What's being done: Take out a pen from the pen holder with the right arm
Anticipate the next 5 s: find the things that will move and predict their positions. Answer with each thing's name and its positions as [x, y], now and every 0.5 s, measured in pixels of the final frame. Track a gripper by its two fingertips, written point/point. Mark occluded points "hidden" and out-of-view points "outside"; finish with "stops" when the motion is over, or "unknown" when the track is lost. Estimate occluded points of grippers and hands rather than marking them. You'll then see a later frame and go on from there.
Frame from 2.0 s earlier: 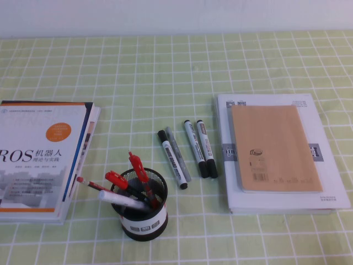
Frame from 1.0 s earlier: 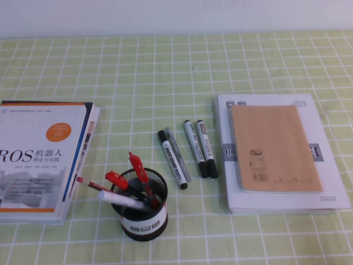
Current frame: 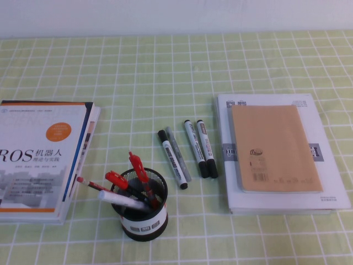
red gel pen: [145, 184] [145, 184] [145, 184] [145, 184] [145, 184] [145, 184] [146, 184] [149, 184] [153, 180] [162, 171] [181, 156]
black robot gripper: outside [322, 200]/[312, 184] [209, 203]/[206, 185] [141, 192]/[143, 173] [130, 183]/[128, 164] [129, 178]/[126, 157] [129, 178]/[127, 158] [127, 177]/[129, 157] [126, 168]/[130, 144] [132, 153]/[139, 127] [149, 129]/[159, 107]

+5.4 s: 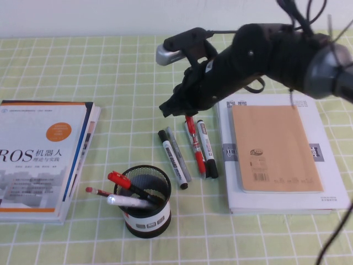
red gel pen: [195, 144] [195, 148] [193, 152] [190, 155] stops
black robot gripper: [162, 111]/[175, 92] [158, 114]/[171, 100] [156, 116]/[168, 104] [181, 131]/[187, 115] [245, 171]/[236, 143] [308, 211]/[286, 172] [339, 264]/[316, 218] outside outside outside outside

